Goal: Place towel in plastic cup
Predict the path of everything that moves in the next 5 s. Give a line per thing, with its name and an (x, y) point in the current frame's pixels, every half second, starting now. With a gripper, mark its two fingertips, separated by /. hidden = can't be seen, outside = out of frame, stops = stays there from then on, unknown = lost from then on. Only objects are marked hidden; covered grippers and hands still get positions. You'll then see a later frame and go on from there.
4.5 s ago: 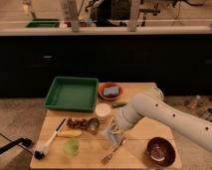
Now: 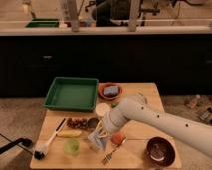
light blue towel: (98, 141) (97, 141) (96, 141) (91, 141) (81, 143) (73, 144) (70, 145) (70, 145) (70, 145) (70, 146) (71, 147)
robot's right gripper: (98, 136)/(95, 131) (97, 136)/(95, 131) (95, 134)/(94, 132) (90, 135)/(88, 133) (80, 137)/(78, 135) (71, 142)/(68, 140) (66, 144)/(64, 143) (66, 145)/(63, 144) (66, 145)/(63, 144) (74, 148)/(58, 140) (79, 150)/(55, 137)

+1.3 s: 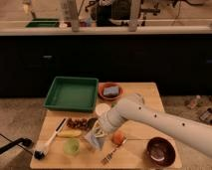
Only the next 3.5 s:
light blue towel: (95, 140) (85, 142) (76, 144) (70, 145) (70, 145) (70, 145) (70, 145) (71, 147)
robot's right gripper: (94, 134)/(92, 132) (85, 136)/(83, 133) (74, 140)/(71, 138) (67, 144)/(65, 142) (66, 145)/(63, 144) (65, 145)/(63, 144) (71, 147)/(60, 142) (78, 149)/(55, 138)

